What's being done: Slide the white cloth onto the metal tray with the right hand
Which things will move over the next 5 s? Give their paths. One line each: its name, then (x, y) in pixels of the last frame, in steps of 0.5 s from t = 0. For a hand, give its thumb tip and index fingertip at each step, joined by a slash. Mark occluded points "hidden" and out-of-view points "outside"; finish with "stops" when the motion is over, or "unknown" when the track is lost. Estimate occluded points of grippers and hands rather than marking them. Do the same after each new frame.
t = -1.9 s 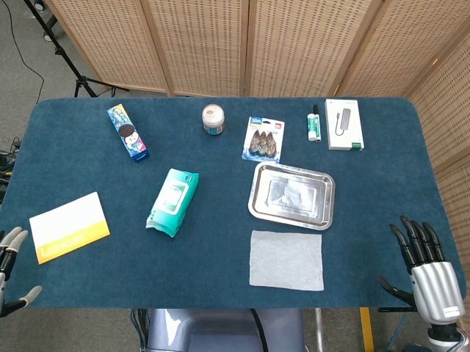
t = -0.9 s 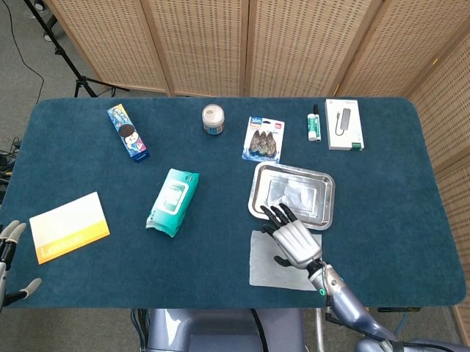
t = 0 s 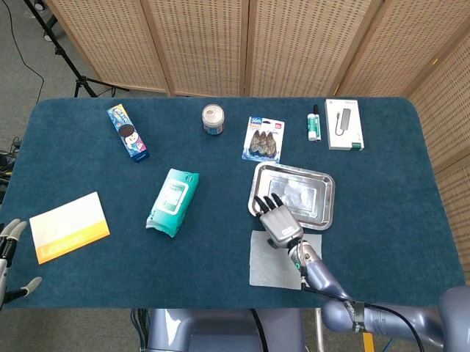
white cloth: (286, 260) (286, 260) (285, 259) (282, 244) (283, 212) (284, 195) stops
left robot hand: (40, 279)/(26, 222) (39, 278)/(24, 221) (39, 278)/(24, 221) (39, 277)/(25, 221) (40, 275)/(25, 218) (37, 270)/(21, 214) (39, 268)/(23, 213) (38, 268)/(22, 213) (39, 268)/(23, 213) (41, 269)/(25, 214) (42, 269)/(28, 214)
right robot hand: (269, 241)/(258, 218) (267, 240)/(259, 222) (266, 238)/(261, 227) (268, 225)/(263, 213) (273, 197)/(266, 184) (273, 177)/(267, 166) (268, 171)/(262, 161) (269, 171)/(261, 159) (265, 174)/(254, 147) (271, 191)/(259, 173) (280, 204)/(268, 191)

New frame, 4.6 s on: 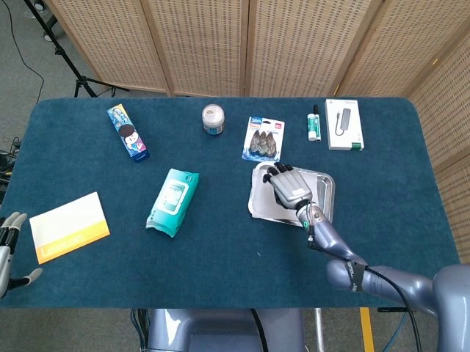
white cloth: (284, 196) (284, 196) (286, 195) (291, 194) (296, 193) (294, 194) stops
left robot hand: (41, 269)/(26, 214) (43, 269)/(29, 214) (43, 269)/(29, 214) (43, 269)/(29, 214) (43, 269)/(29, 214) (44, 270)/(30, 215) (44, 270)/(30, 215) (44, 270)/(31, 215) (46, 272)/(33, 217) stops
right robot hand: (276, 195)/(264, 180) (281, 206)/(269, 194) (278, 213)/(265, 200) (282, 211)/(271, 197) (286, 210)/(275, 194) (282, 213)/(272, 197) (278, 210)/(268, 194) (277, 207)/(266, 190) (289, 204)/(278, 189) (308, 212)/(296, 200) (311, 217)/(300, 204)

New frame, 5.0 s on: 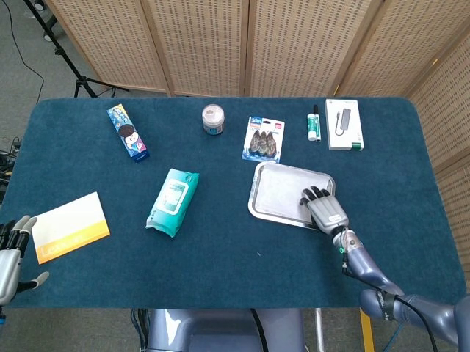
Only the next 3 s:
right robot hand: (311, 217)/(300, 204) (314, 219)/(303, 205) (314, 219)/(303, 206) (313, 219)/(302, 206) (311, 215)/(299, 201) (323, 220)/(314, 194) (350, 241)/(349, 191)

